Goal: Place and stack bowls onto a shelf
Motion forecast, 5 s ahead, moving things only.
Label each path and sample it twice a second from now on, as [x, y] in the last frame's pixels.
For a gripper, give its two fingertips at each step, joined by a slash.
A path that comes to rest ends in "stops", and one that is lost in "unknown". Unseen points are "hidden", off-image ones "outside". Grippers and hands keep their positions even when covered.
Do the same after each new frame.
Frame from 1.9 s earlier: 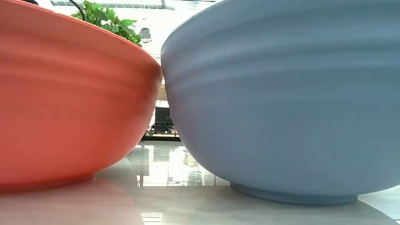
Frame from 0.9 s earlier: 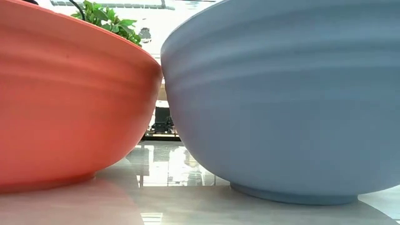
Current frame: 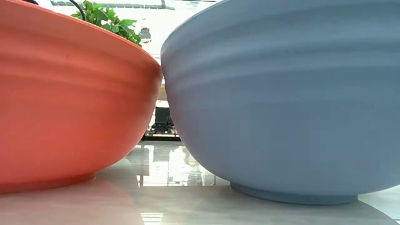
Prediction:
blue bowl: [292, 95] [292, 95] [292, 95] [292, 95] [292, 96] [268, 46] [261, 6] [260, 16] [255, 41] [254, 47] [255, 49]
black robot gripper: outside outside outside outside outside [277, 45]/[281, 50] outside outside [271, 47]/[273, 50] [271, 53]/[274, 57] [272, 54]/[275, 58]

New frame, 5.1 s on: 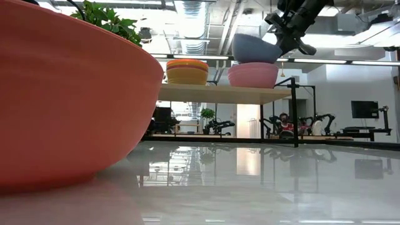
blue bowl: [256, 49] [256, 69] [256, 69] [256, 69] [255, 69] [255, 69] [254, 69] [254, 70] [254, 70] [250, 71] [249, 71]
black robot gripper: [272, 54]/[275, 58] [268, 57]/[275, 58] [263, 50]/[270, 53] [262, 45]/[266, 48] [263, 46]/[267, 49] [265, 49]/[268, 51] [267, 52]/[269, 53] [261, 59]/[264, 61] [260, 60]/[262, 62] [259, 61]/[260, 61] [239, 48]/[241, 49]

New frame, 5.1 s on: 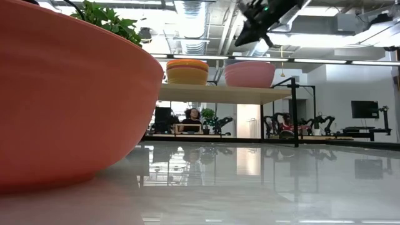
dark green bowl: hidden hidden hidden hidden hidden hidden [107, 46] hidden [246, 27] [249, 51] [252, 64]
black robot gripper: [235, 45]/[237, 46] [228, 64]/[231, 65] outside [177, 19]/[190, 32] [138, 78]/[153, 100] [138, 116]/[146, 126] [146, 71]/[149, 76] outside [264, 33]/[266, 36] [266, 54]/[270, 57] [267, 59]/[274, 62]

